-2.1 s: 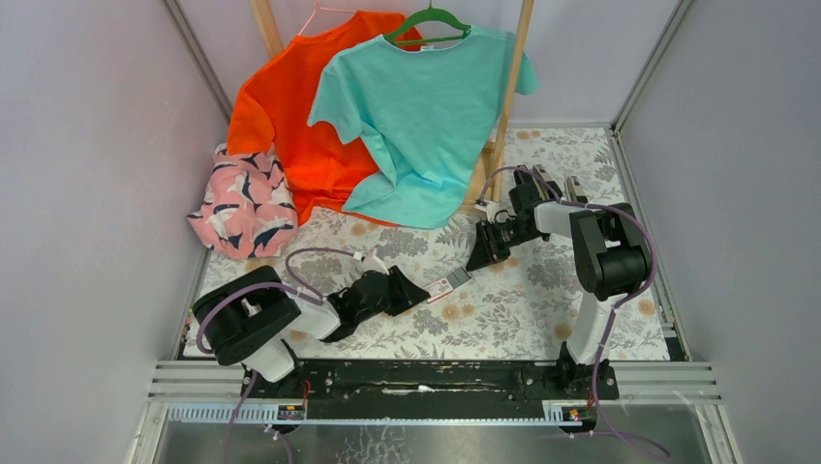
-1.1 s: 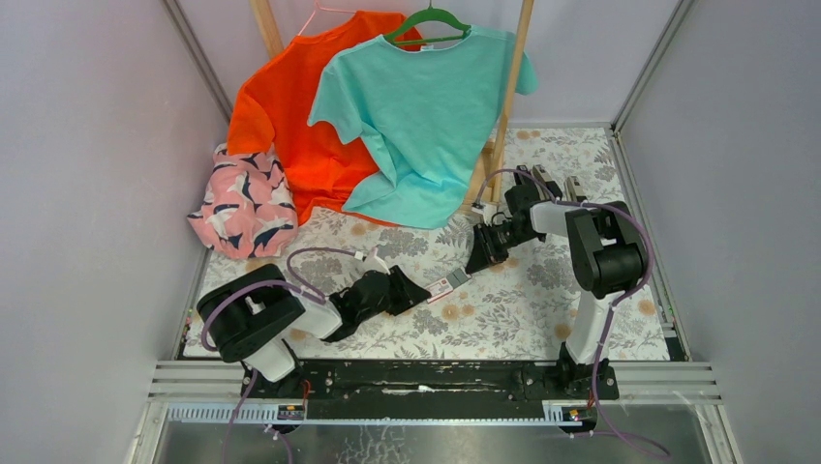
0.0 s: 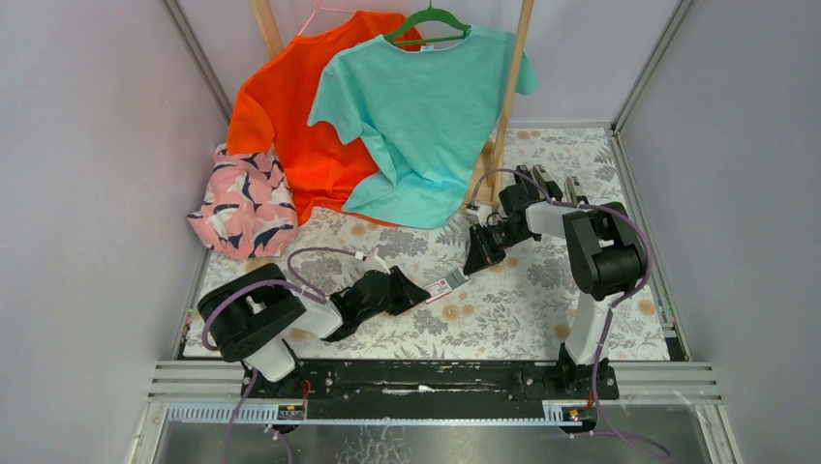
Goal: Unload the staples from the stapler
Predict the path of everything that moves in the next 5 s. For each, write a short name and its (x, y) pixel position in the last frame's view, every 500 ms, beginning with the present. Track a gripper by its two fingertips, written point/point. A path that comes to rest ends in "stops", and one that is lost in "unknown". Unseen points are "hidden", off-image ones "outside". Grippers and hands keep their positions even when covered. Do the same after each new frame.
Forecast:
robot's left gripper: (422, 297)/(428, 294) (423, 297)/(429, 293) (423, 297)/(429, 293) (419, 299)/(427, 295) (404, 290)/(422, 290) (406, 291)/(423, 312) (412, 276)/(431, 298) (412, 272)/(431, 299) (417, 277)/(435, 304) (420, 277)/(435, 300) (428, 276)/(440, 295)

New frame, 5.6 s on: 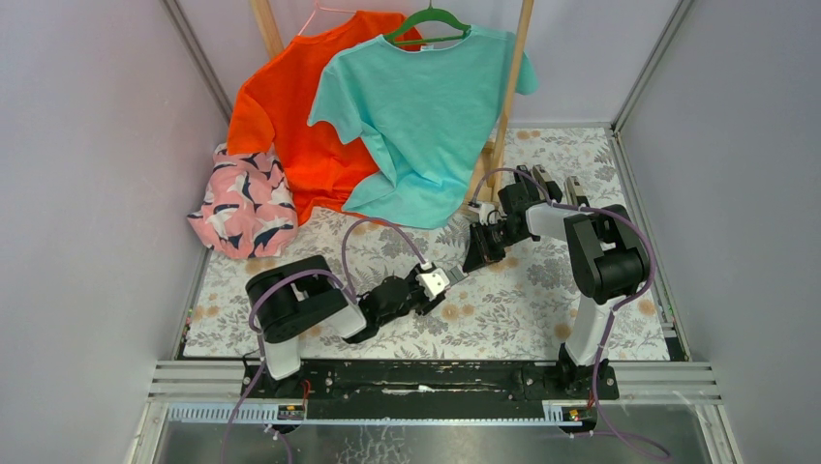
robot's left gripper: (433, 275)/(444, 291) (435, 274)/(444, 287) (429, 263)/(449, 286) (416, 276)/(435, 283) (406, 298)/(422, 291) (410, 294)/(421, 287) (419, 292)/(427, 287) stops

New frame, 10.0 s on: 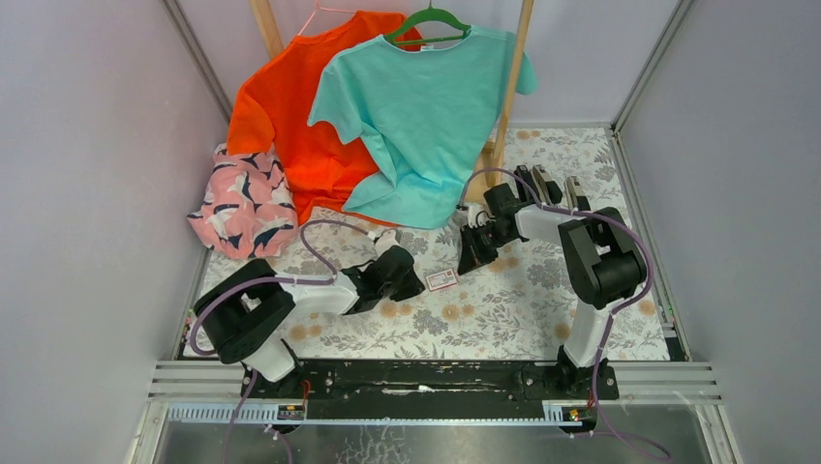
red and white staple box: (441, 279) (444, 278) (445, 277) (445, 277) (445, 277) (444, 277) (444, 276) (451, 274) (477, 265) (496, 258) (496, 258)
robot's left gripper: (420, 288)/(423, 287) (428, 284)/(430, 284) (418, 288)/(422, 286) (392, 272)/(418, 273) (384, 265)/(409, 272) (371, 275)/(396, 280) (366, 278)/(392, 282) (365, 278)/(391, 282) (365, 279)/(391, 282) (374, 283)/(396, 286) (444, 260)/(449, 260)
robot's right gripper: (459, 273)/(459, 273) (456, 272)/(457, 271) (458, 266)/(459, 265) (455, 266)/(459, 238) (460, 289)/(443, 258) (453, 290)/(440, 263) (449, 289)/(440, 271) (451, 286)/(445, 272) (486, 270)/(485, 256) (500, 265)/(502, 240) (514, 250)/(516, 249)

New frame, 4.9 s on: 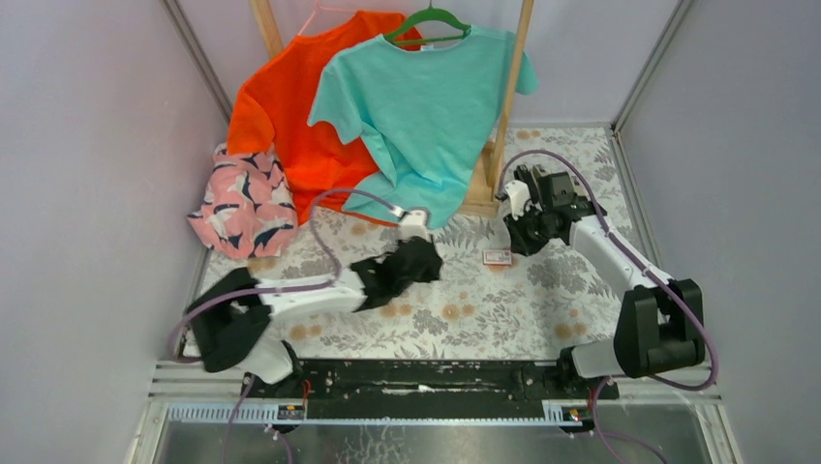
robot's left gripper: (435, 261)/(440, 261) (465, 264)/(469, 264) (470, 254)/(474, 254) (473, 253)/(477, 253) (471, 252)/(475, 252) (432, 252)/(452, 257) (400, 231)/(421, 253) (386, 233)/(406, 256) (388, 236)/(407, 260) stops
robot's right gripper: (511, 251)/(513, 249) (521, 262)/(521, 262) (518, 260)/(518, 260) (510, 259)/(510, 259) (512, 259)/(512, 259) (526, 227)/(526, 227) (510, 230)/(537, 200) (519, 227)/(549, 199) stops

